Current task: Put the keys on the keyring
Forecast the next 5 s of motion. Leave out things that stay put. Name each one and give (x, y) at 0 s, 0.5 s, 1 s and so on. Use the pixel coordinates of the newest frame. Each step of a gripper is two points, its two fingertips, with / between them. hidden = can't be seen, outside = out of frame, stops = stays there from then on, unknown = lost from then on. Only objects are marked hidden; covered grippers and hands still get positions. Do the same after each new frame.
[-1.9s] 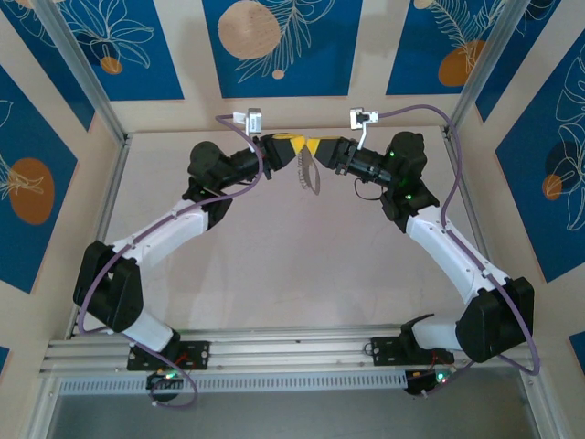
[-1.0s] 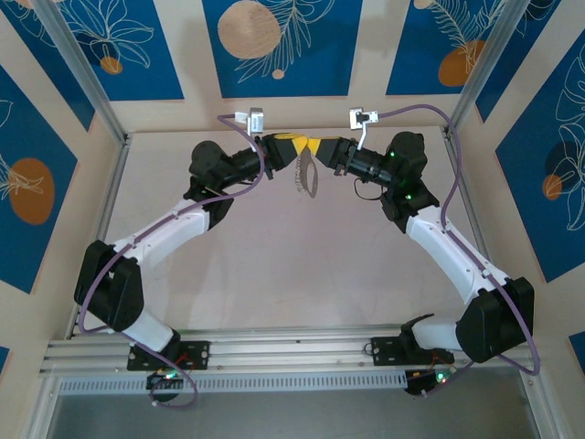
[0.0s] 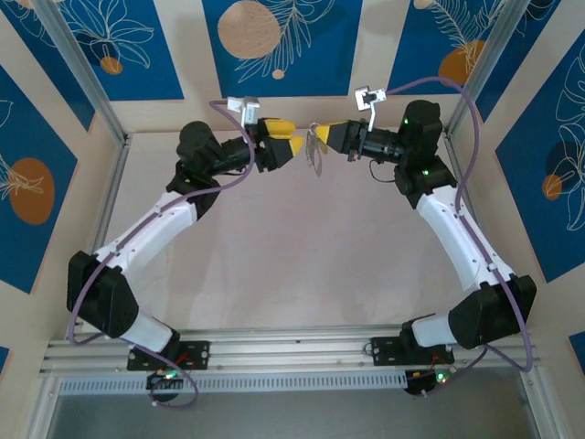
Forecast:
metal keyring holder: (314, 151) (307, 168) (307, 182) (304, 176) stops
key with yellow tag: (321, 145) (313, 155) (308, 165) (310, 168) (309, 168) (308, 167) (309, 166) (313, 166) stops
robot's left gripper: (294, 126)/(301, 138) (292, 124)/(296, 139) (298, 137)/(299, 146) (300, 138)/(300, 146) (303, 141)/(302, 147) (303, 145)/(303, 149) stops
robot's right gripper: (317, 130)/(317, 130) (312, 140)/(312, 140) (309, 150)/(309, 149) (307, 152)/(307, 151) (306, 151)/(306, 150) (306, 150)/(306, 150) (306, 150)/(306, 150) (329, 159)/(335, 153) (313, 174)/(325, 165) (305, 162)/(313, 156) (304, 166)/(305, 165)

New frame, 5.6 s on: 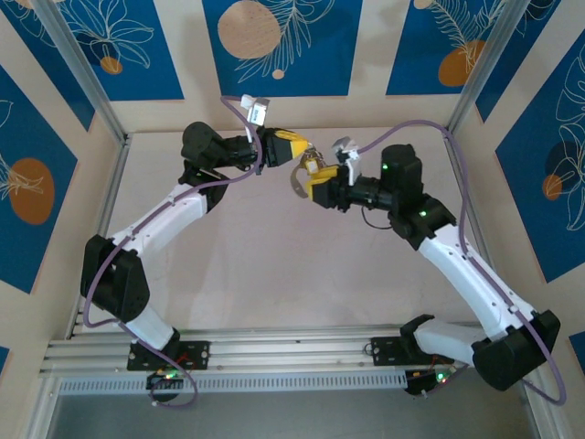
metal keyring holder: (304, 173) (294, 176) (296, 175) (310, 173) (317, 172) (323, 170) (312, 182) (307, 190) (309, 192) (316, 191) (322, 191)
key with yellow tag: (312, 164) (306, 157) (310, 164) (311, 161) (314, 160) (318, 155) (321, 165) (317, 175) (314, 177) (315, 178) (321, 177)
robot's left gripper: (307, 144)/(307, 144) (305, 139)/(305, 139) (307, 140)/(307, 140) (308, 140)/(308, 140) (308, 140)/(308, 140) (309, 139)/(307, 146) (299, 140)/(298, 154) (301, 152)/(299, 165) (305, 158)/(303, 168) (309, 164)/(308, 168) (312, 165)/(312, 165)
robot's right gripper: (306, 184)/(312, 176) (337, 147)/(344, 140) (323, 138)/(328, 131) (315, 140)/(319, 135) (310, 142)/(312, 137) (316, 138)/(316, 137) (317, 145)/(317, 144) (312, 161)/(312, 160) (309, 163)/(310, 162) (309, 162)/(309, 162) (322, 159)/(328, 152)

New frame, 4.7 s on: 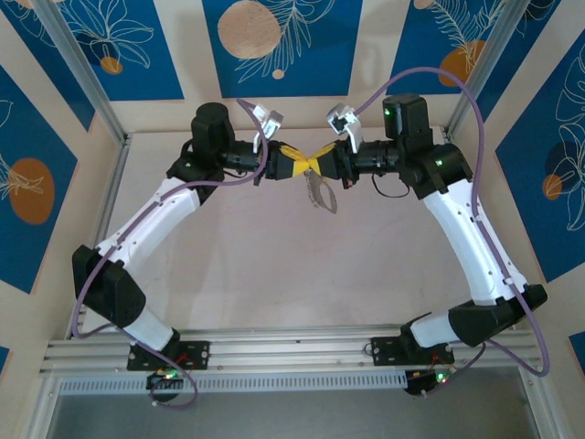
key with yellow tag: (316, 178) (324, 176) (320, 177) (319, 175) (320, 175) (319, 172) (320, 168) stops
robot's right gripper: (309, 162)/(310, 161) (339, 156)/(348, 149) (323, 183)/(335, 178) (311, 192)/(325, 182) (314, 189)/(330, 178) (316, 178)/(332, 166) (319, 169)/(321, 168) (322, 169)/(322, 168) (319, 169)/(320, 168) (327, 166)/(328, 166) (319, 171)/(320, 170)

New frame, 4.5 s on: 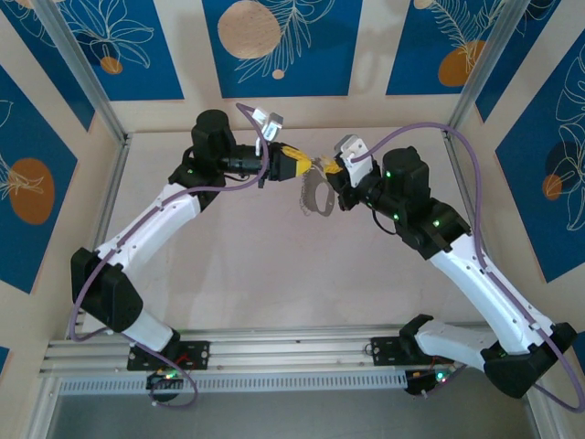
metal keyring holder: (316, 190) (311, 192) (315, 188) (315, 189) (314, 189) (319, 182) (322, 177) (306, 170) (297, 172) (304, 193) (301, 205)
key with yellow tag: (325, 163) (321, 164) (324, 161) (325, 163) (324, 160) (332, 155) (332, 154) (317, 153) (307, 164) (306, 202) (294, 224)
robot's left gripper: (310, 163)/(310, 164) (310, 164)/(310, 164) (309, 163)/(309, 163) (310, 163)/(310, 163) (310, 163)/(310, 163) (309, 158)/(309, 170) (291, 158)/(299, 174) (275, 159)/(286, 172) (275, 159)/(286, 172) (275, 167)/(286, 178) (274, 167)/(286, 178)
robot's right gripper: (328, 167)/(328, 166) (318, 171)/(319, 170) (327, 166)/(328, 165) (325, 168)/(325, 167) (321, 166)/(322, 165) (334, 160)/(335, 160) (335, 165)/(336, 164) (314, 163)/(315, 162) (306, 170)/(307, 169) (308, 209)/(308, 209) (292, 230)/(308, 226)

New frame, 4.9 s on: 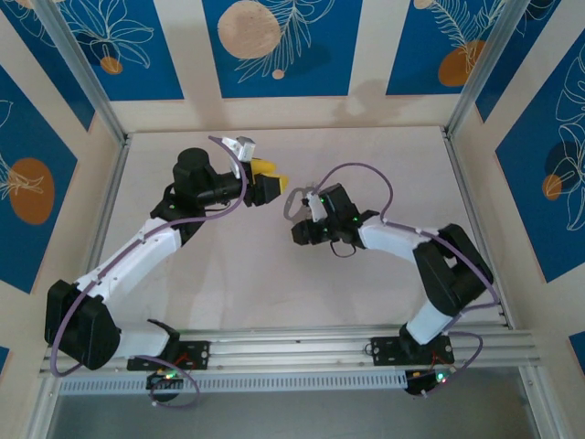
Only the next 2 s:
robot's left gripper: (275, 167)/(286, 178) (253, 162)/(276, 175) (176, 173)/(213, 177) (171, 215)/(203, 216) (177, 207)/(208, 209)
robot's right gripper: (294, 234)/(305, 230) (321, 185)/(344, 182) (362, 181)/(393, 186) (384, 196)/(415, 202) (371, 207)/(400, 208)

